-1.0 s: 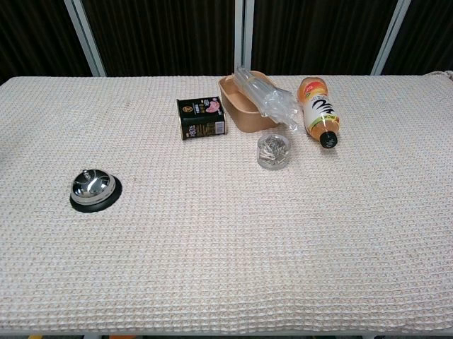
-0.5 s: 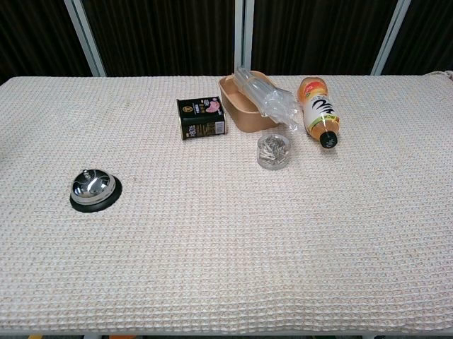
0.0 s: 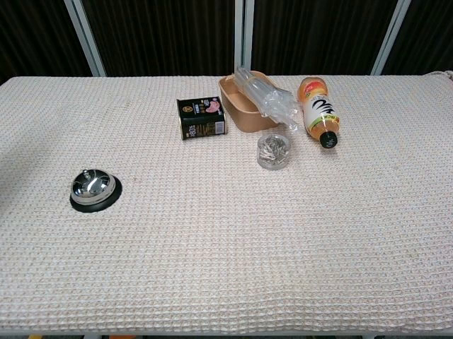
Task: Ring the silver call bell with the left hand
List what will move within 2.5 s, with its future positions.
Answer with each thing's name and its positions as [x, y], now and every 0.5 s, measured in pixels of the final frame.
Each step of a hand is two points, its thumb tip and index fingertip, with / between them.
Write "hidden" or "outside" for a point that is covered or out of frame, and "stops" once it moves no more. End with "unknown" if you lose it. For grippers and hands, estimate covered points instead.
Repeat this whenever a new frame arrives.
left robot hand: outside [52, 171]/[78, 122] [81, 203]/[107, 151] [87, 222]/[113, 171] [88, 233]/[116, 177] [87, 242]/[114, 182]

